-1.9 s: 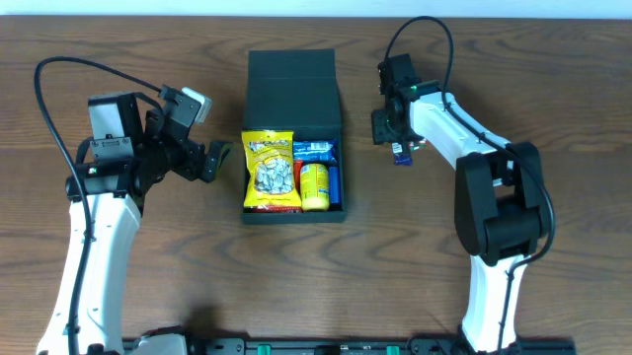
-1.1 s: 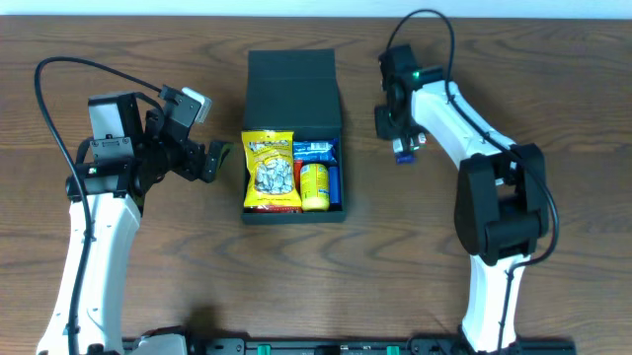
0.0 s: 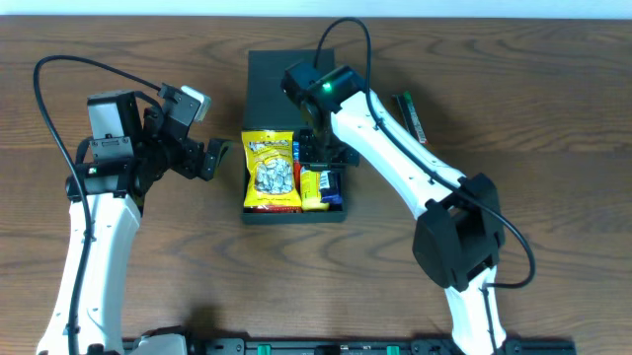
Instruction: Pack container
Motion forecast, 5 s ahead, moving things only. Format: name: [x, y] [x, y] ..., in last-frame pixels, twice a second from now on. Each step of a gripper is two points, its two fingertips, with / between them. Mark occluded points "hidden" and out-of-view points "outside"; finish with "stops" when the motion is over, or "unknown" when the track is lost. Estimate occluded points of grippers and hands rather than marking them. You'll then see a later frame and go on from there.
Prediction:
green snack bar: [410, 121] [410, 121] [410, 121] [410, 121] [410, 121] [411, 122] [412, 123] [405, 111] [359, 123] [320, 157] [318, 177]
right gripper: [319, 165]/[338, 164] [320, 166]/[342, 165] [365, 133]/[390, 132] [417, 97]/[442, 94] [403, 120]/[427, 113] [404, 121]/[422, 116] [405, 120]/[418, 117] [400, 107]/[411, 104] [352, 117]/[365, 115] [313, 147]/[326, 147] [313, 161]/[329, 161]

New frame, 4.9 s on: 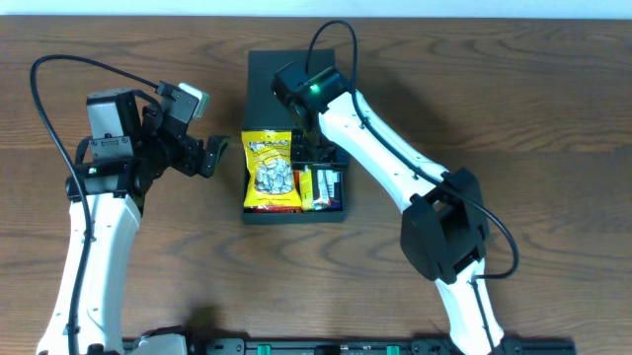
dark green box with hinged lid: [293, 137] [293, 137] [293, 137] [293, 137] [293, 137] [293, 137] [291, 136] [290, 135] [291, 132] [292, 127] [291, 124]
left gripper: [229, 137]/[202, 125] [225, 135]/[206, 125] [221, 131]/[211, 125] [219, 116]/[216, 112] [228, 96]/[225, 92] [237, 98]/[235, 94] [235, 109]/[234, 105] [236, 112]/[235, 108] [241, 99]/[241, 95] [240, 86]/[240, 81] [232, 80]/[232, 75]
right gripper: [310, 164]/[325, 164] [335, 143]/[353, 143] [354, 127]/[372, 126] [366, 111]/[377, 111] [361, 100]/[366, 103] [341, 108]/[344, 113] [340, 111]/[343, 116] [338, 112]/[341, 117] [340, 107]/[342, 112] [344, 96]/[346, 101] [347, 82]/[348, 87]

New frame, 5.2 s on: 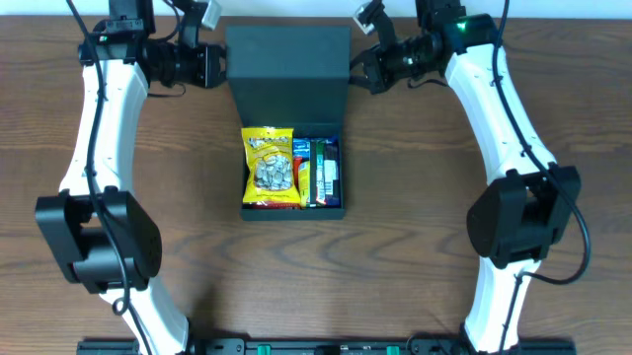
dark green box with hinged lid: [290, 122] [291, 135] [292, 149] [292, 163] [292, 172] stops
left gripper: [229, 77]/[229, 72] [229, 101]/[229, 96] [235, 106]/[221, 91] [240, 112]/[214, 86] [241, 120]/[203, 87] [236, 158]/[189, 127] [248, 246]/[189, 217] [253, 266]/[190, 237] [234, 278]/[172, 256] [214, 258]/[153, 249] [204, 221]/[143, 225]
right gripper: [348, 76]/[350, 81] [350, 94]/[351, 99] [347, 102]/[360, 96] [345, 110]/[370, 93] [353, 123]/[386, 96] [375, 173]/[417, 138] [387, 279]/[436, 239] [389, 304]/[438, 263] stops

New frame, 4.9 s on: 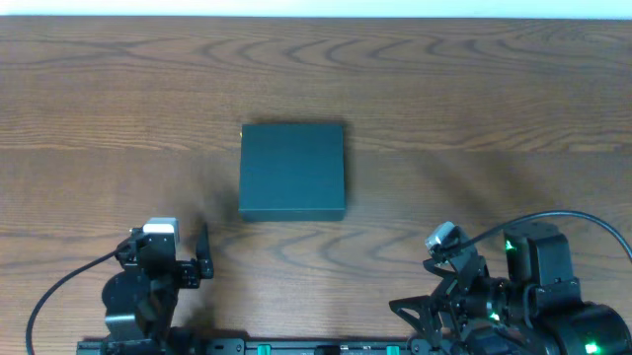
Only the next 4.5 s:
right gripper: [389, 303]/[438, 262] [389, 303]/[438, 262] [389, 303]/[438, 262] [389, 303]/[438, 262] [387, 274]/[425, 220] [383, 277]/[416, 228] [382, 276]/[418, 234] [383, 273]/[422, 234] stops

